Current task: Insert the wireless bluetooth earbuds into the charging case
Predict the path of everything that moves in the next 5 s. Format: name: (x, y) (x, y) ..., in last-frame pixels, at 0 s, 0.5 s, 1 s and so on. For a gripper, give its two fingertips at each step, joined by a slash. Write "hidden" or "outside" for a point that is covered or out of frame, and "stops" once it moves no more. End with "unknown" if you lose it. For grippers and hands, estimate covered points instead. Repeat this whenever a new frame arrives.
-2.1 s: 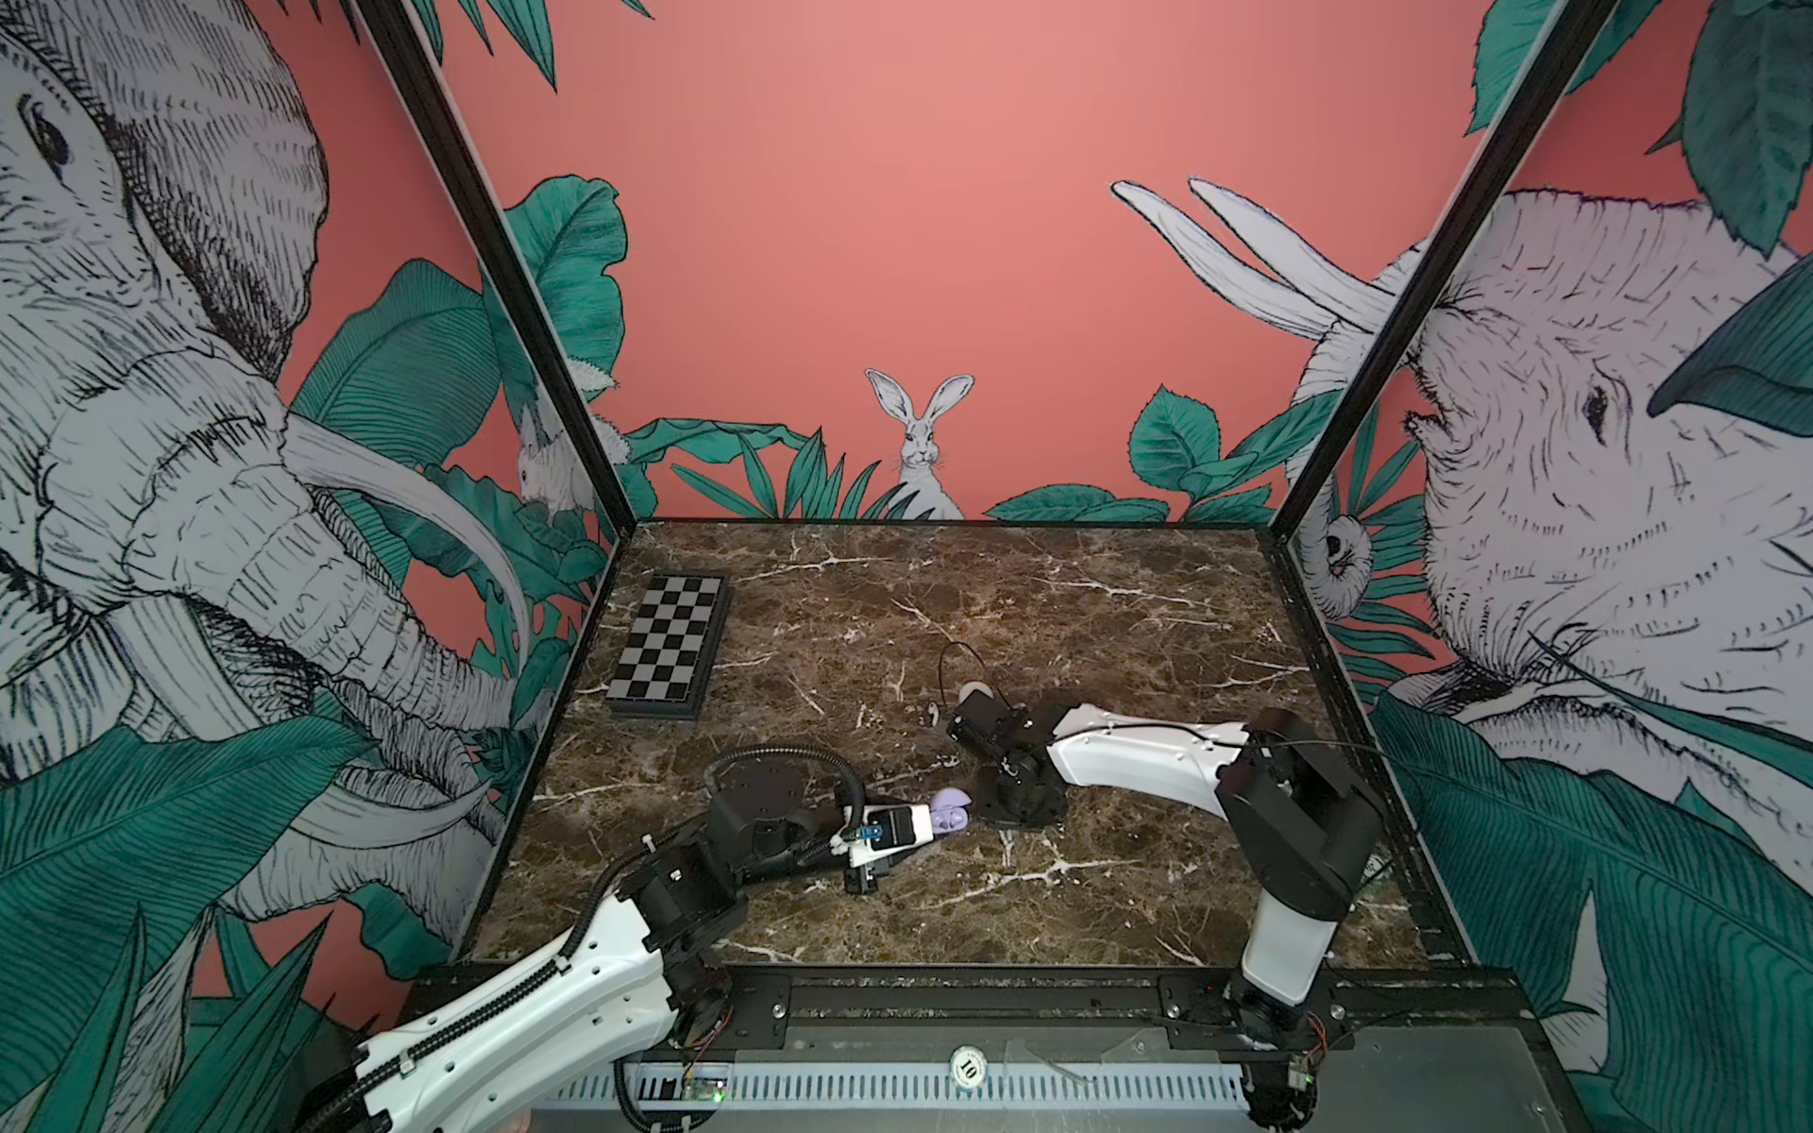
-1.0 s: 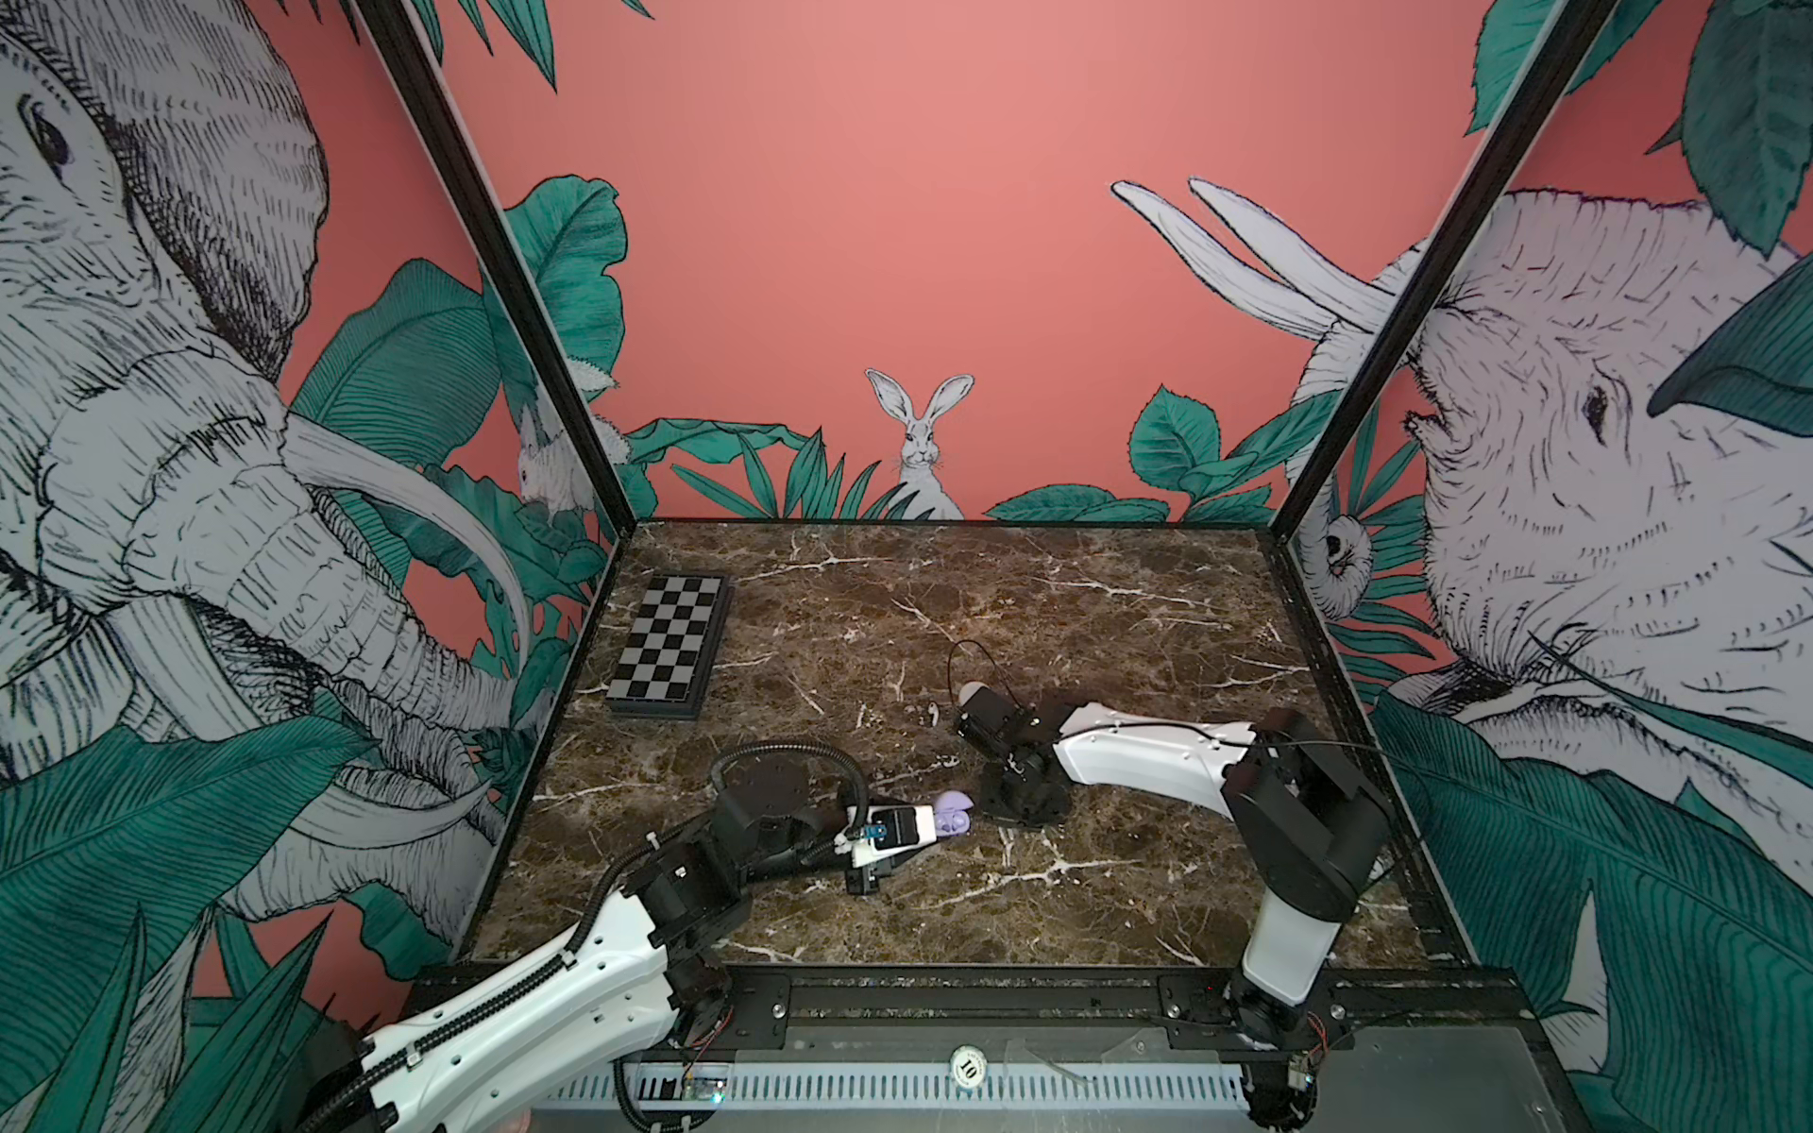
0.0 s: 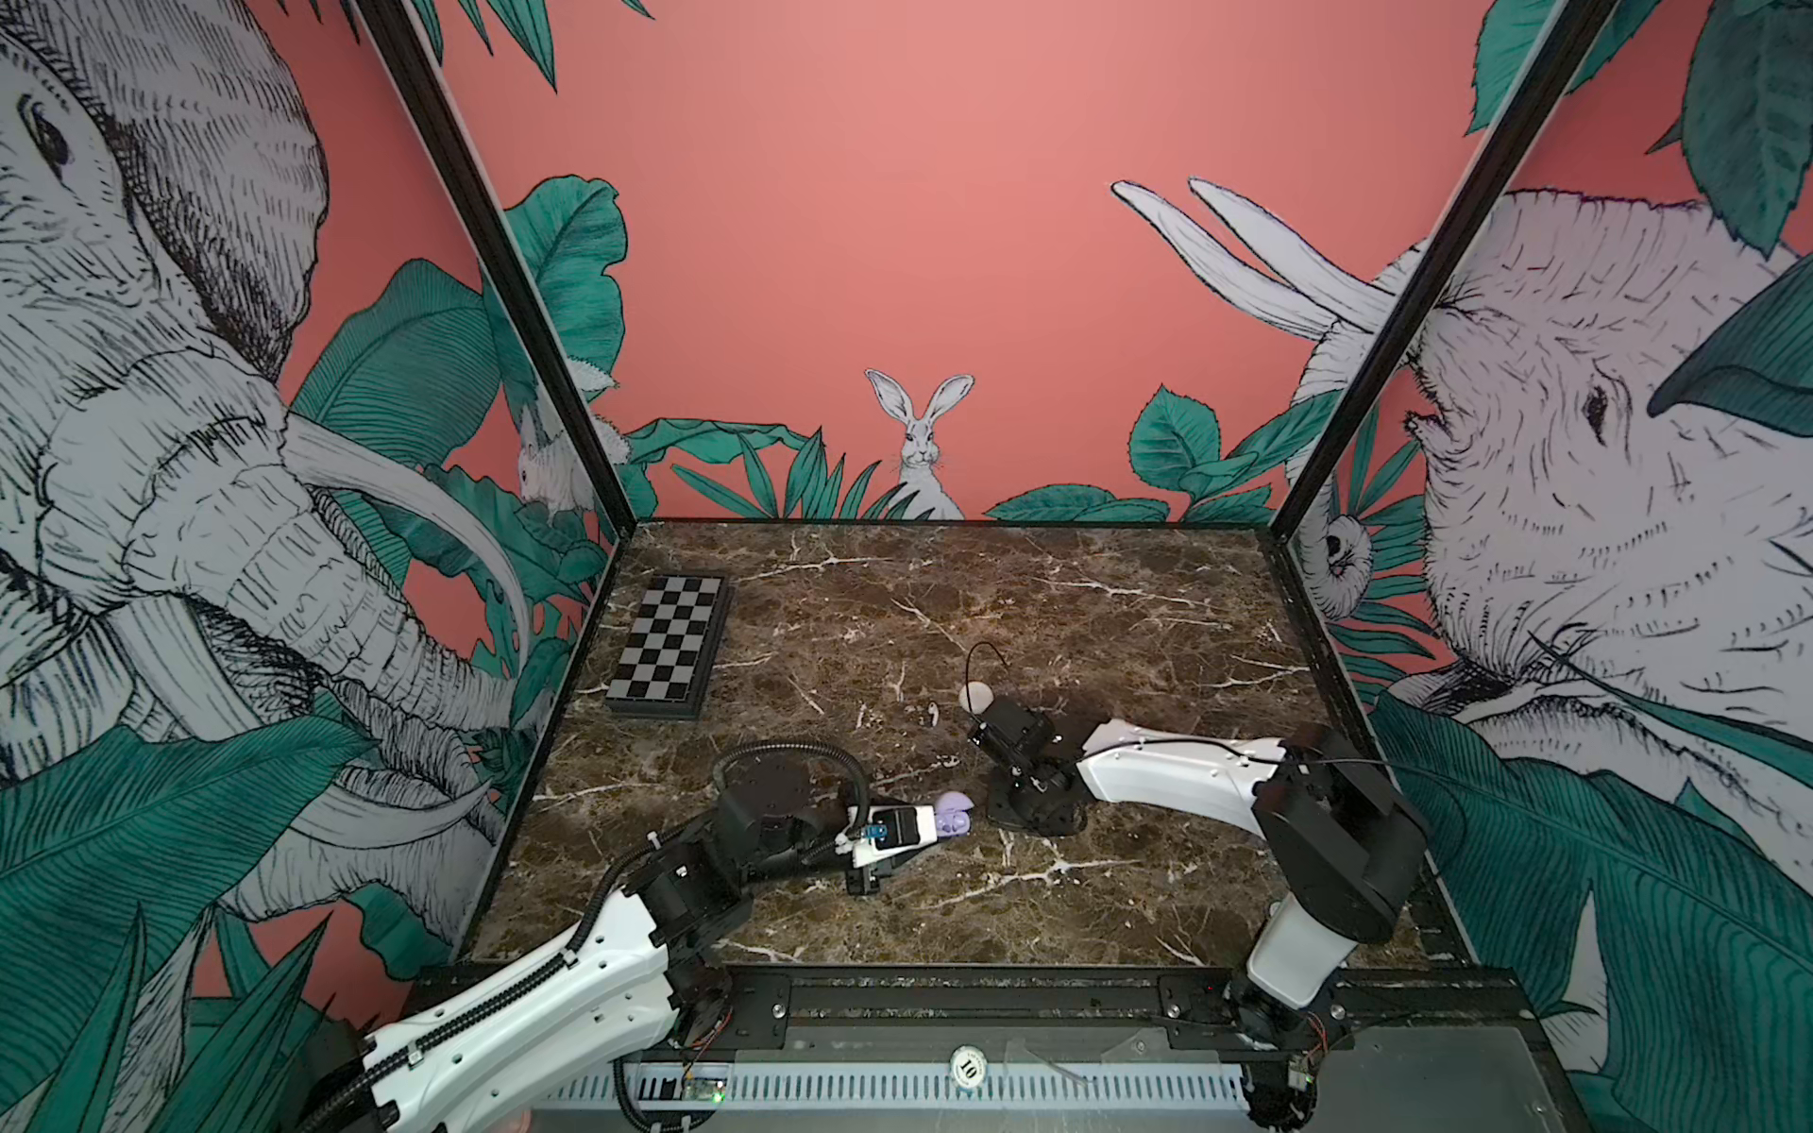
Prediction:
purple charging case: (952, 813) (952, 813) (952, 813) (954, 802) (941, 767) (938, 762) (938, 759) (938, 756) (946, 756) stops
robot's left gripper: (946, 816)/(948, 836) (946, 816)/(949, 836) (946, 817)/(949, 837) (950, 808)/(954, 828) (942, 770)/(951, 786) (937, 773)/(947, 785) (940, 768)/(949, 781) (938, 764)/(948, 777) (946, 764)/(956, 778) stops
robot's right gripper: (1009, 819)/(1018, 820) (1014, 817)/(1023, 819) (1011, 809)/(1020, 811) (1008, 804)/(1016, 806) (1006, 793)/(1014, 795) (1009, 777)/(1018, 779) (1008, 755)/(1016, 756) (1010, 736)/(1018, 737) (992, 725)/(999, 725) (967, 726)/(975, 725) (961, 729)/(969, 727)

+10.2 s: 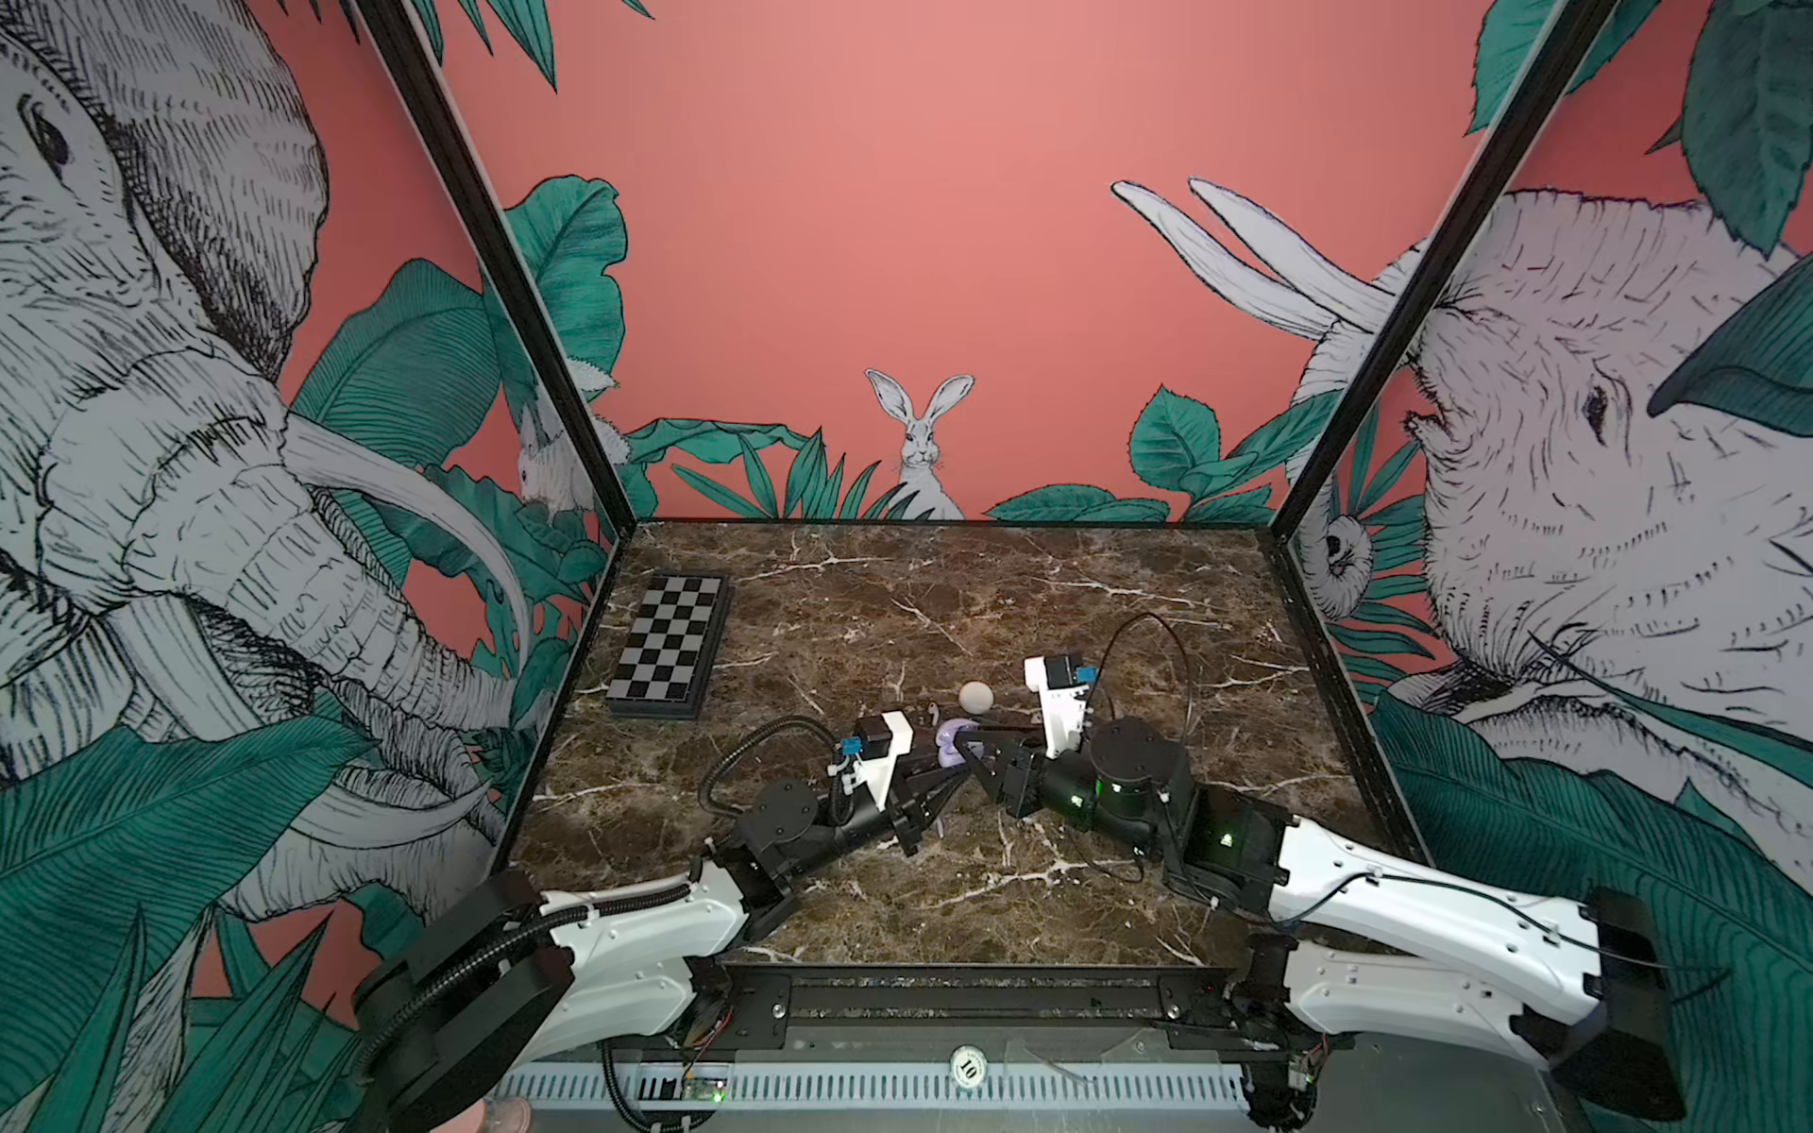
purple charging case: (957, 742) (963, 736) (972, 731) (959, 736) (941, 747) (921, 763) stops
first purple earbud: hidden (969, 736) (974, 736) (962, 742) (945, 753) (927, 769) stops
robot's left gripper: (964, 751)/(972, 764) (970, 745)/(978, 759) (976, 739)/(984, 755) (961, 739)/(968, 757) (943, 757)/(950, 776) (920, 767)/(927, 786) stops
robot's right gripper: (954, 739)/(976, 733) (962, 744)/(999, 732) (1071, 682)/(1136, 661) (1159, 660)/(1242, 648) (1134, 662)/(1225, 656) (1083, 685)/(1162, 687) (1046, 707)/(1119, 710) (984, 763)/(1043, 763) (946, 803)/(1000, 789) (933, 824)/(972, 806) (924, 819)/(953, 804)

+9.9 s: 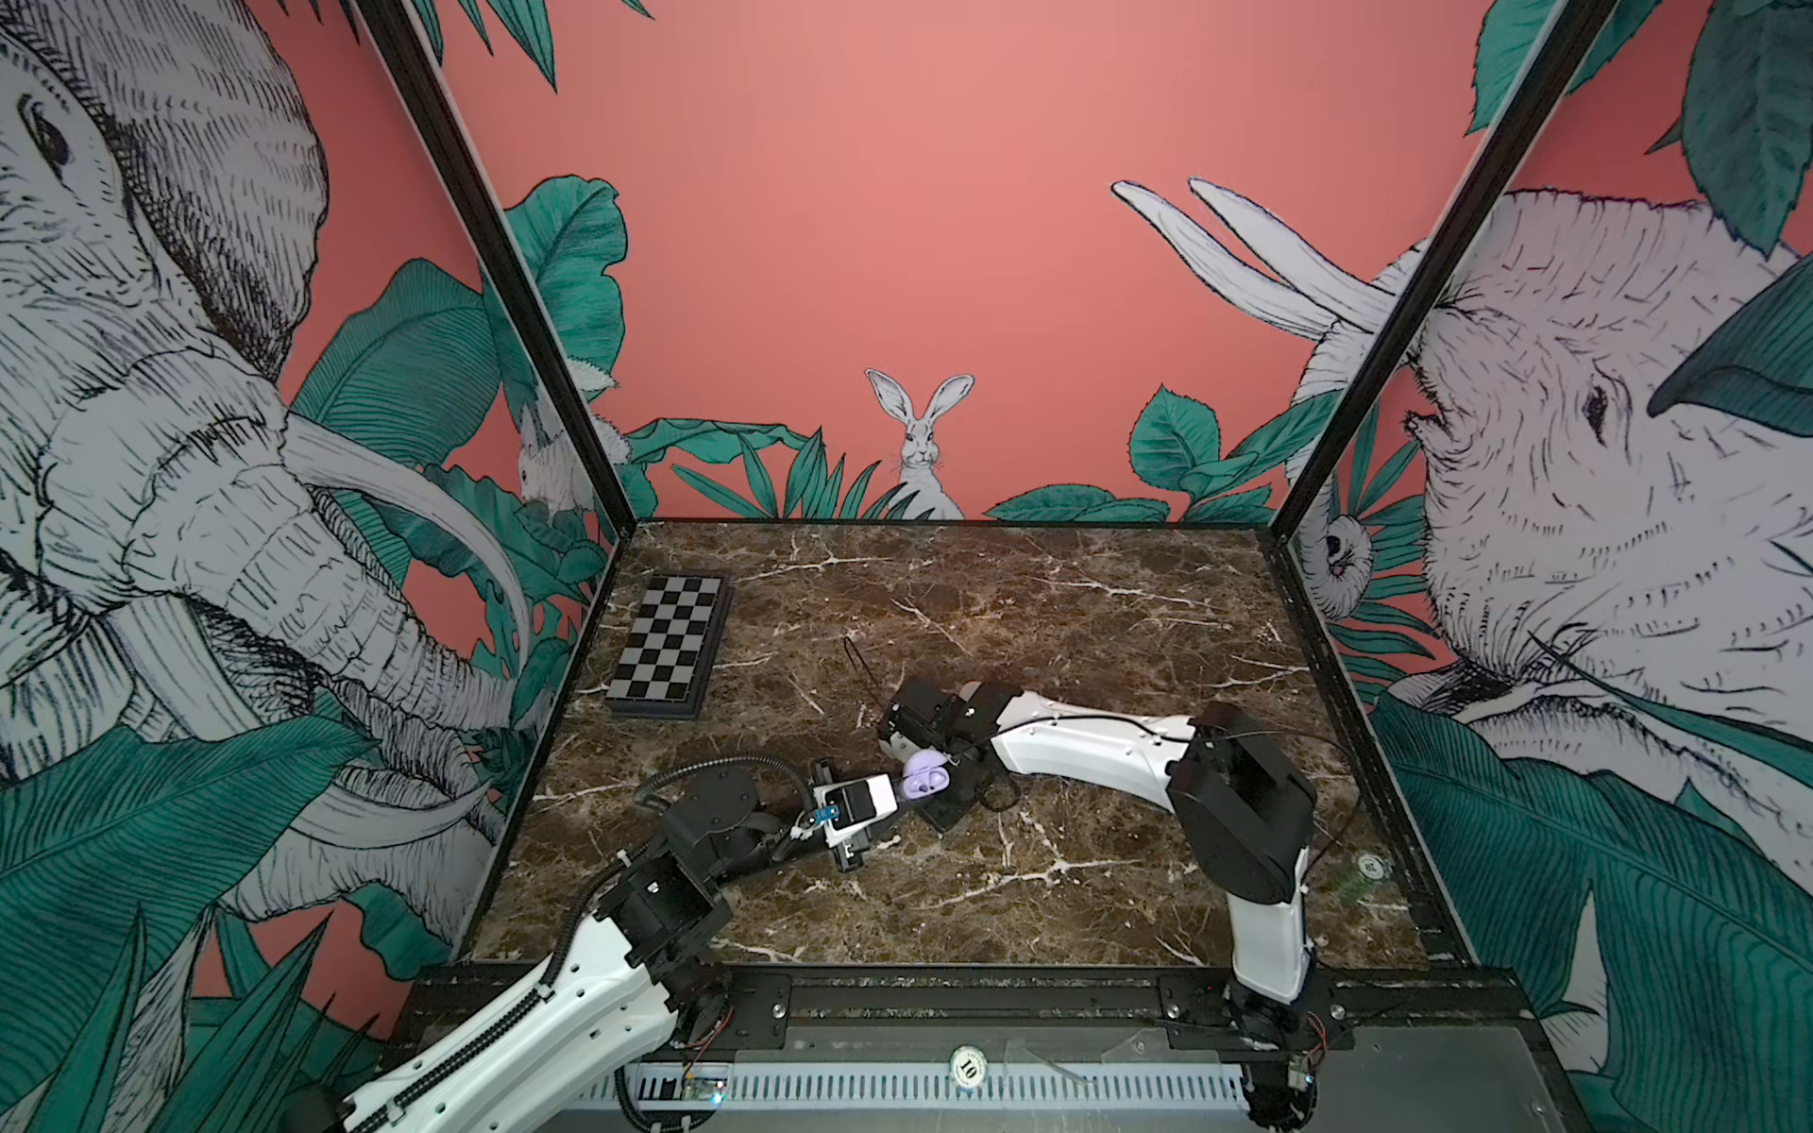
robot's right gripper: (926, 822)/(941, 808) (931, 828)/(944, 814) (932, 827)/(944, 816) (932, 824)/(944, 812) (934, 819)/(942, 812) (939, 815)/(946, 809) (957, 809)/(964, 805) (964, 795)/(971, 791) (975, 794)/(981, 791) (986, 778)/(993, 775) (991, 761)/(998, 758)

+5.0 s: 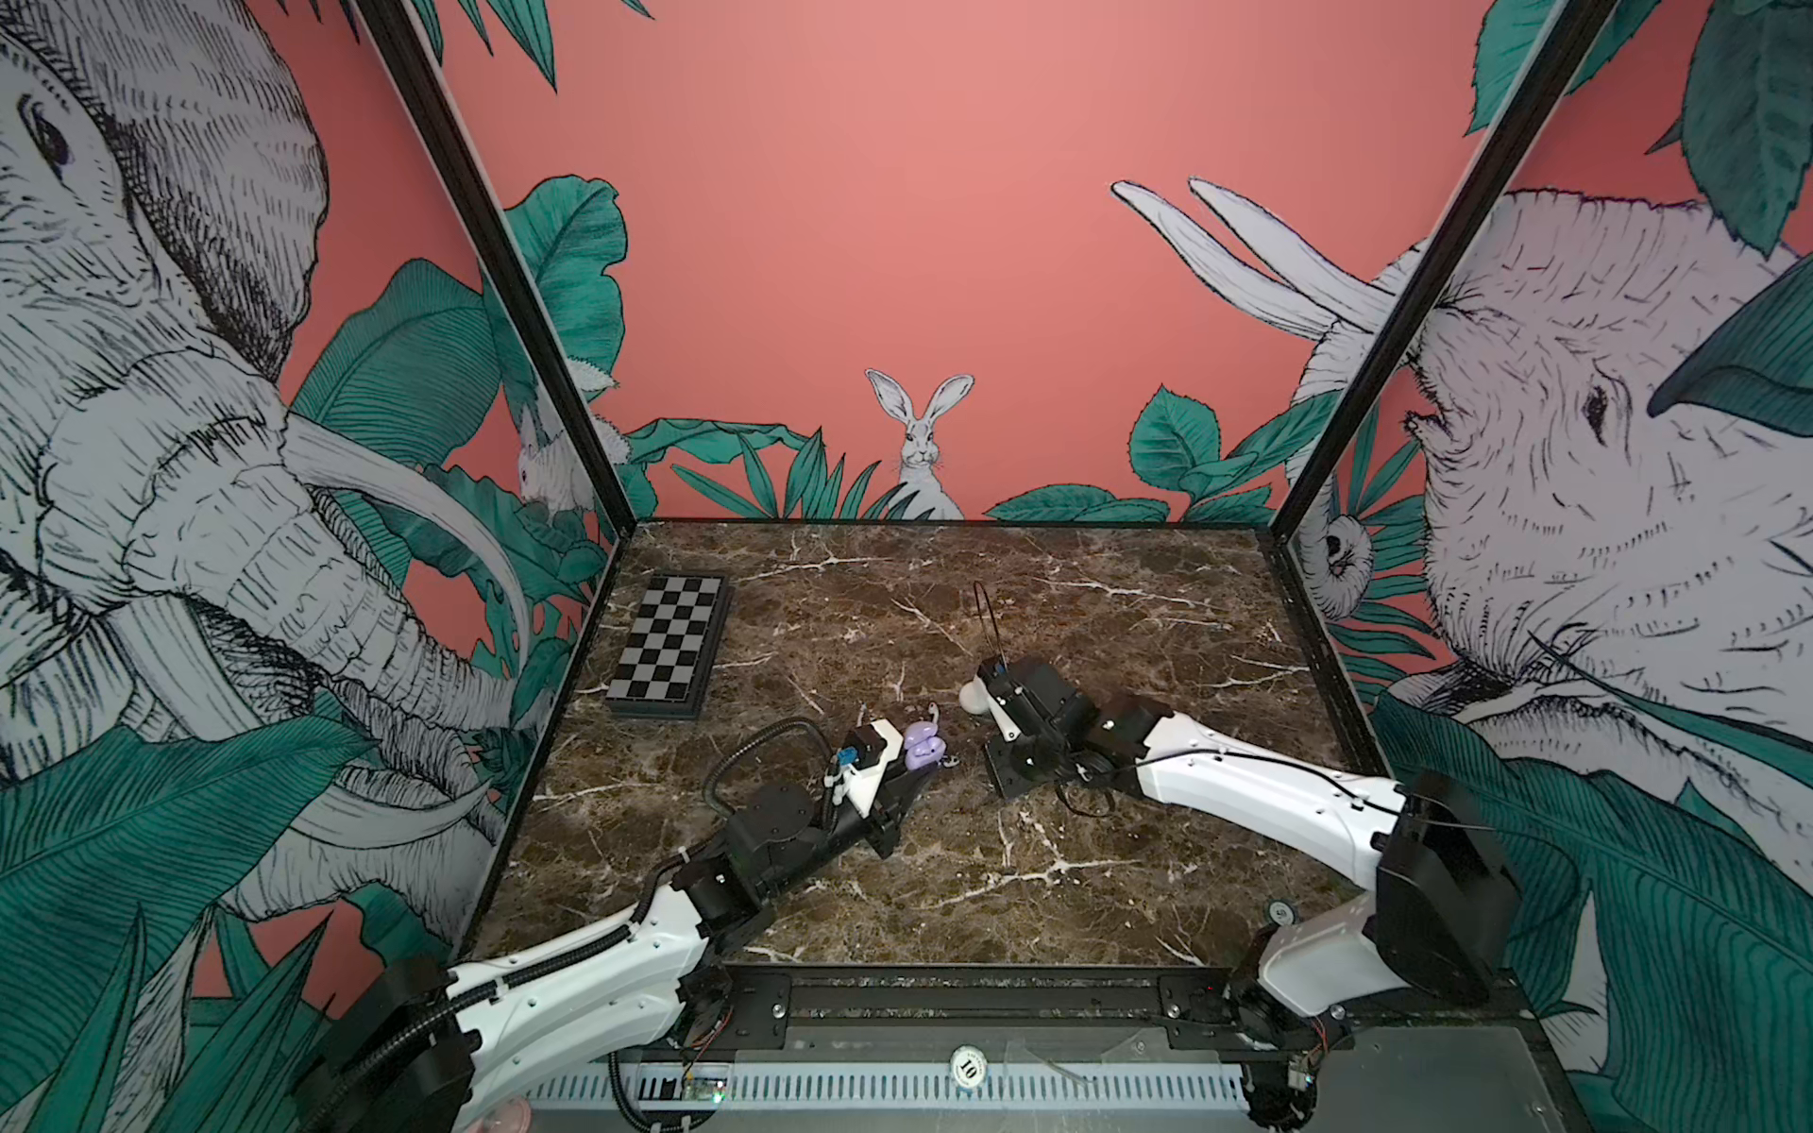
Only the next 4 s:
robot's right gripper: (991, 761)/(998, 758) (991, 735)/(998, 733) (975, 721)/(982, 718) (957, 715)/(964, 712) (943, 719)/(950, 716) (931, 721)/(938, 718) stops

